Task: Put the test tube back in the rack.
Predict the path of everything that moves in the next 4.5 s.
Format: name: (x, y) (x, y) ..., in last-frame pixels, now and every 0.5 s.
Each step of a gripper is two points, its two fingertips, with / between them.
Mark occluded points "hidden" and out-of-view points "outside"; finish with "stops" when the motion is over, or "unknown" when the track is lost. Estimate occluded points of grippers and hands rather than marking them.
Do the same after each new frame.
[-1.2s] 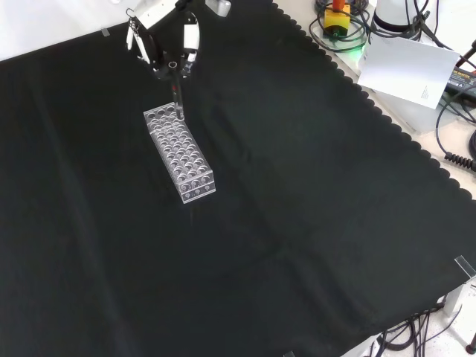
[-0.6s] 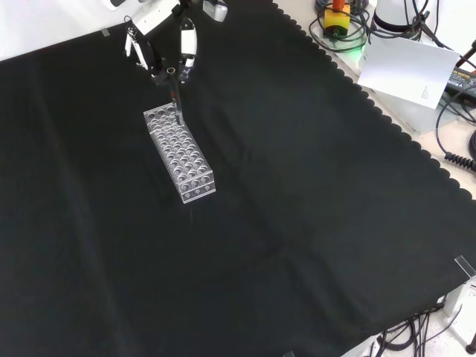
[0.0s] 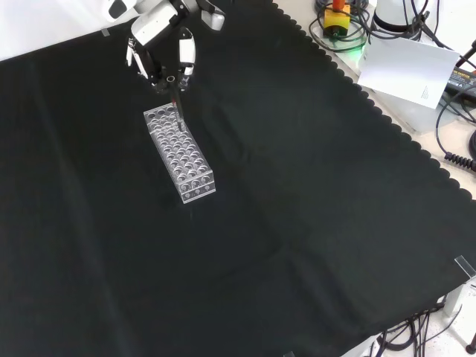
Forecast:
clear glass test tube: (176, 105) (182, 114) (184, 119) (185, 123) (185, 127) (186, 131) (188, 137) (190, 144) (192, 149) (194, 152)
robot gripper: (162, 91)/(182, 87) (166, 101)/(186, 97) (168, 106)/(187, 103) (169, 111)/(188, 107) (170, 114)/(189, 110) (171, 118)/(190, 114) (173, 124)/(191, 120) (176, 131)/(194, 126) (180, 136)/(197, 131) (182, 139)/(199, 134)

